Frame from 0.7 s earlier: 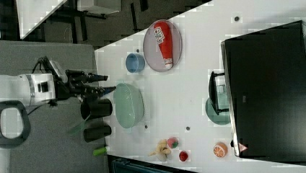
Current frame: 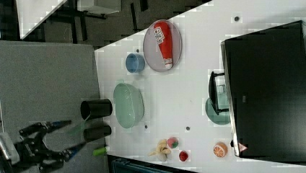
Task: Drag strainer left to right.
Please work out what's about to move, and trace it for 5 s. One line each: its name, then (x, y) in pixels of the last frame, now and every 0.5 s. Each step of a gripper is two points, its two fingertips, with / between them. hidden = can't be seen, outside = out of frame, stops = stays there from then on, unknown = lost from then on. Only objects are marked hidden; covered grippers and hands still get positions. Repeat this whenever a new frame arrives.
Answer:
green oval strainer: (129, 106) (129, 106) (129, 106) (129, 106) (129, 106) (132, 105) (136, 105) (140, 104) (155, 101) (170, 98) (179, 97)
black robot gripper: (72, 122)/(86, 142) (86, 114)/(96, 135) (101, 107)/(106, 128) (117, 103)/(120, 122) (132, 102)/(134, 119) (136, 99)/(138, 117) (140, 97)/(141, 116) (145, 94)/(146, 114) (162, 90)/(163, 112) (180, 87)/(180, 110) (190, 84)/(191, 109)

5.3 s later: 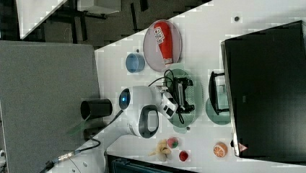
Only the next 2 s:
black robot gripper: (193, 84)/(194, 108) (177, 87)/(182, 108) (137, 87)/(148, 106) (107, 102)/(119, 124) (91, 109)/(104, 133)

